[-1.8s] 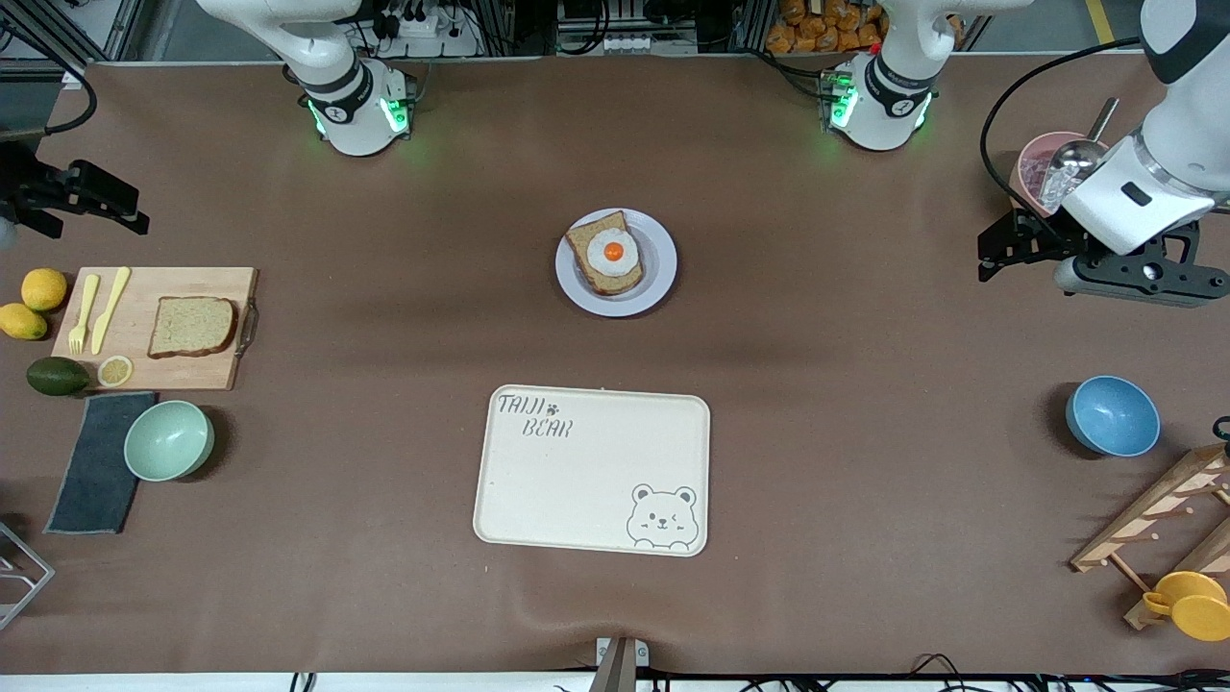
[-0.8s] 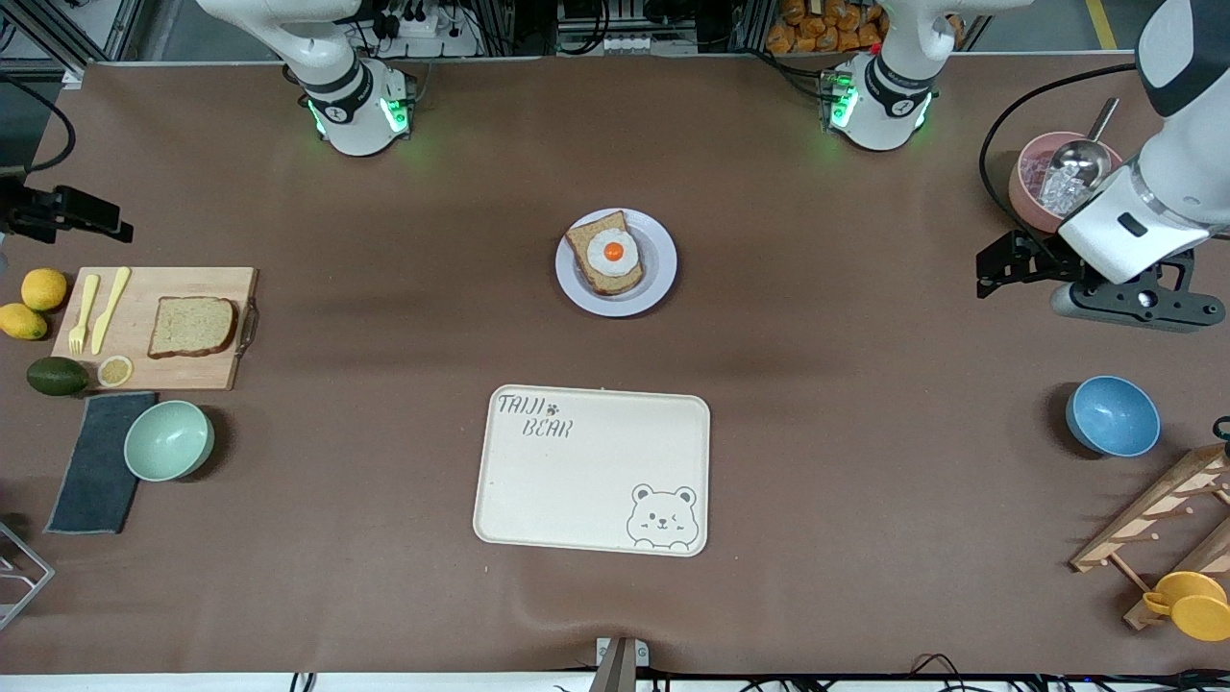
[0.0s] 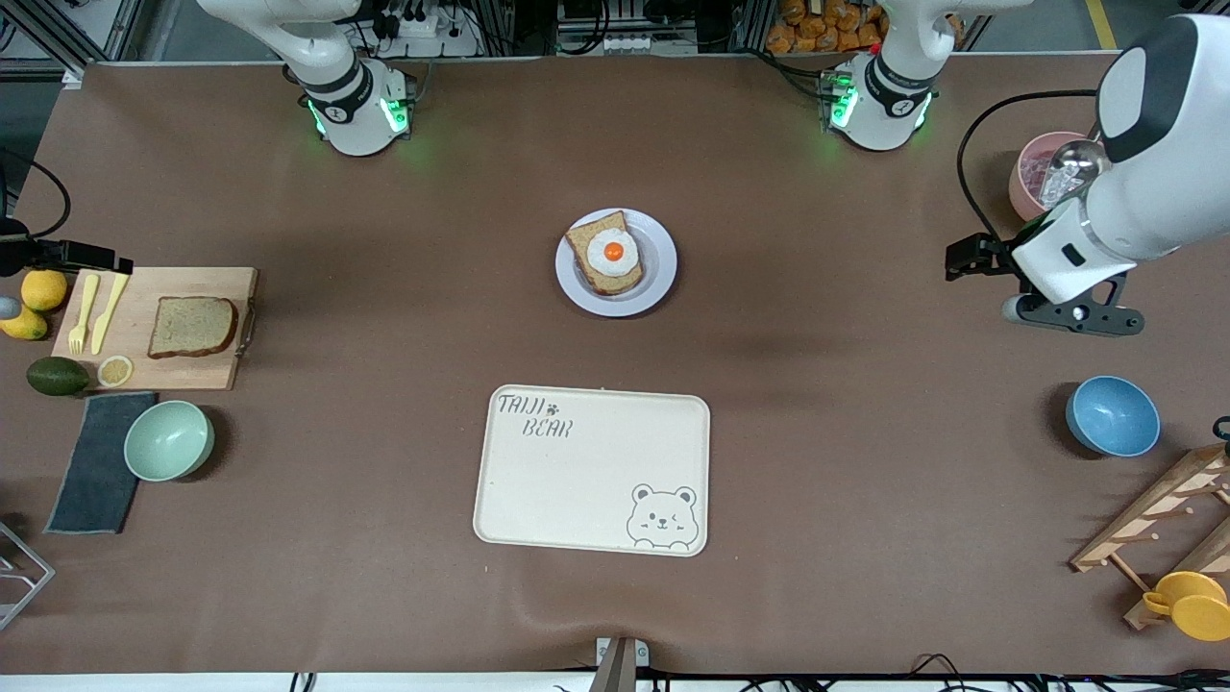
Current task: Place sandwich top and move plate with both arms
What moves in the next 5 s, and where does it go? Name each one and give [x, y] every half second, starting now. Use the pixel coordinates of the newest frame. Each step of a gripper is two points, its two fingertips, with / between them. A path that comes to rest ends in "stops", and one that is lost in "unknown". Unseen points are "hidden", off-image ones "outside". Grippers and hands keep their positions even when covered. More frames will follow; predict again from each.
plain bread slice: [192, 327] [192, 327] [192, 327] [192, 327] [192, 327] [192, 327] [202, 330] [237, 331] [304, 316] [393, 309] [507, 299]
robot's left gripper: [950, 275]/[1017, 286] [914, 279]/[972, 288] [878, 283]/[928, 288] [850, 287]/[895, 293] [829, 298]/[866, 306] [819, 307]/[847, 317] [809, 306]/[832, 316] [802, 291]/[824, 304] [786, 301]/[810, 315] stops
robot's right gripper: [80, 267]/[129, 267] [96, 288]/[137, 283] [112, 321]/[151, 310] [132, 328]/[159, 322] [144, 331]/[162, 328] [157, 332]/[167, 330] [162, 334]/[166, 333] [201, 335]/[204, 334] [262, 319]/[264, 318] [352, 310]/[355, 310] [473, 303]/[476, 303]

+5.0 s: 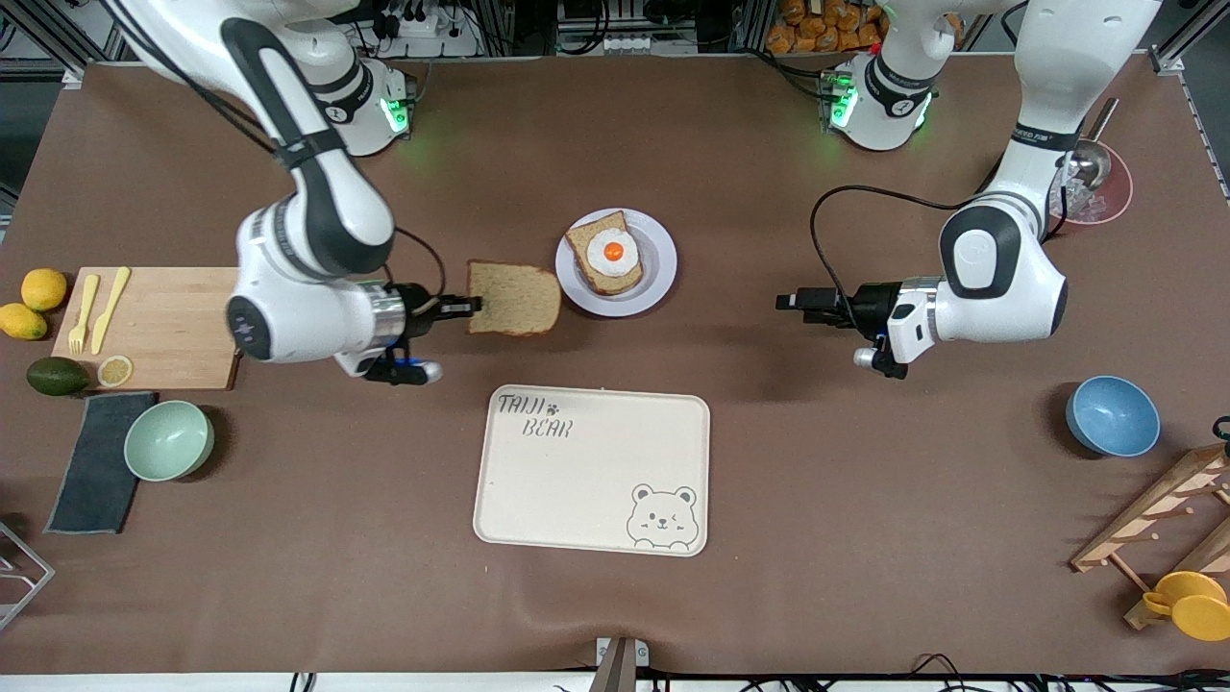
plain bread slice: [513, 298] [565, 266] [591, 251] [608, 246] stops
robot's left gripper: [777, 303]/[802, 315] [776, 305]/[801, 315] [776, 305]/[800, 315] [774, 305]/[799, 315] [768, 305]/[793, 314] [731, 298]/[756, 307] [689, 279]/[713, 291] [670, 261]/[696, 276] [658, 254]/[684, 268] stops
robot's right gripper: [478, 301]/[481, 301] [532, 268]/[535, 268] [555, 252]/[558, 252] [575, 245]/[579, 245] [563, 252]/[592, 256] [526, 269]/[572, 277] [412, 288]/[464, 304] [314, 307]/[374, 317] [201, 295]/[268, 301] [126, 248]/[201, 254] [99, 262]/[177, 265]

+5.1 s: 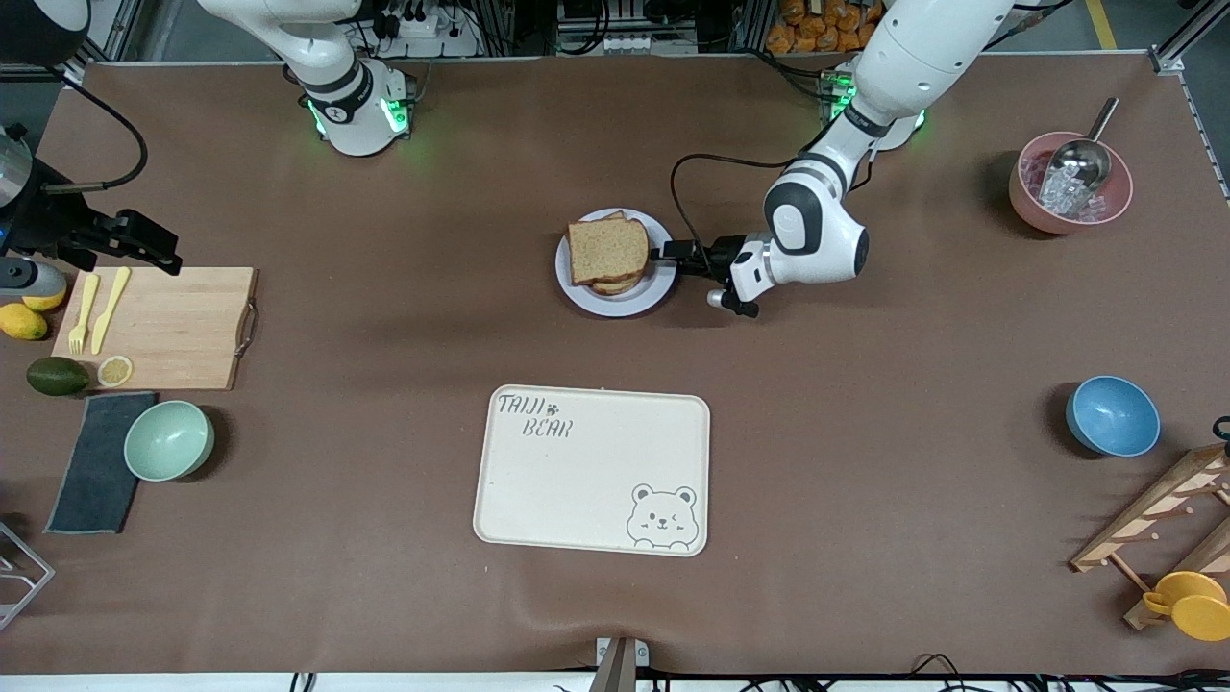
plain bread slice: [607, 250] [604, 252] [602, 260] [598, 274] [598, 288] [602, 327] [599, 391] [588, 446] [579, 462] stops
round pale lavender plate: [617, 261] [615, 261] [615, 264] [611, 278] [610, 292] [616, 330] [613, 390] [605, 441] [594, 457] stops
bread slice with fried egg: [607, 254] [606, 254] [605, 256] [602, 270] [599, 285] [602, 323] [597, 384] [588, 437] [579, 453] stops
robot's left gripper: [650, 255]/[675, 266] [651, 259]/[660, 262] [654, 263]/[656, 264] [652, 275]/[654, 276] [647, 284]/[650, 285] [659, 318]/[661, 320] [657, 375]/[660, 375] [642, 418]/[645, 417] [631, 433]/[633, 432] [629, 443]/[645, 439] [656, 462]/[680, 452]

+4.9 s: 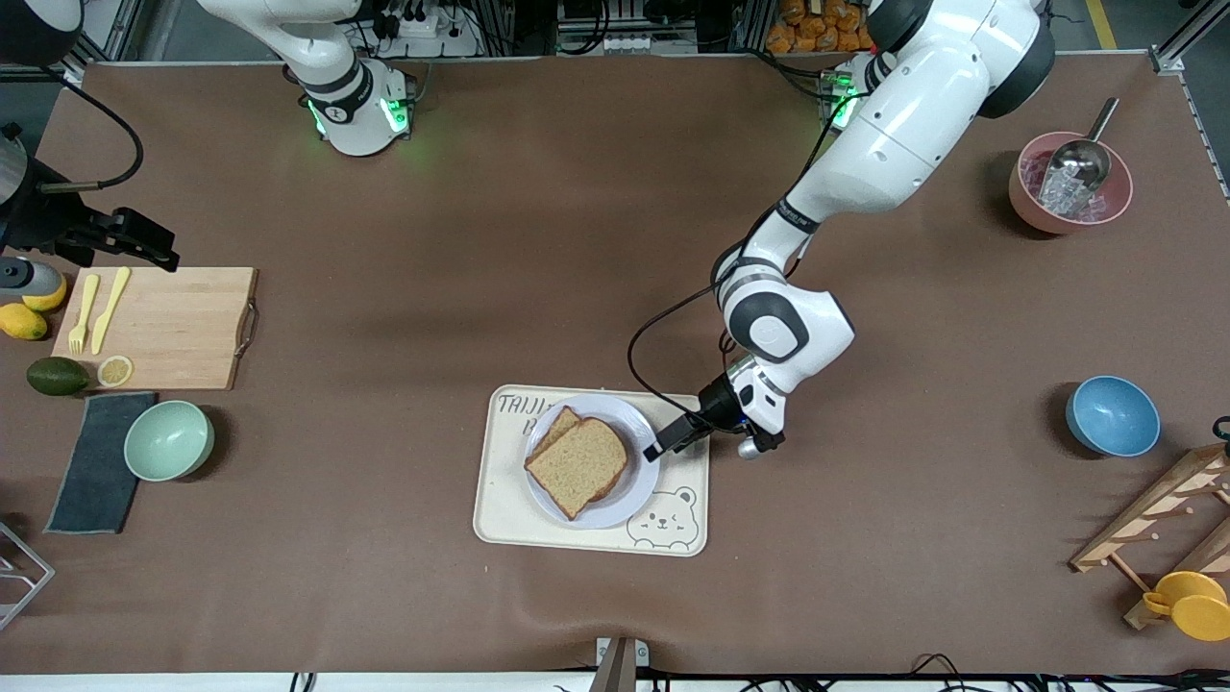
robot's left gripper: [648, 457]/[671, 448] [682, 473]/[709, 464] [762, 486]/[794, 482] [805, 473]/[843, 482] [842, 436]/[883, 454] [891, 397]/[944, 413] [931, 333]/[993, 343] [981, 279]/[1053, 290] [967, 274]/[1041, 289] [980, 278]/[1057, 286] [980, 279]/[1056, 283]

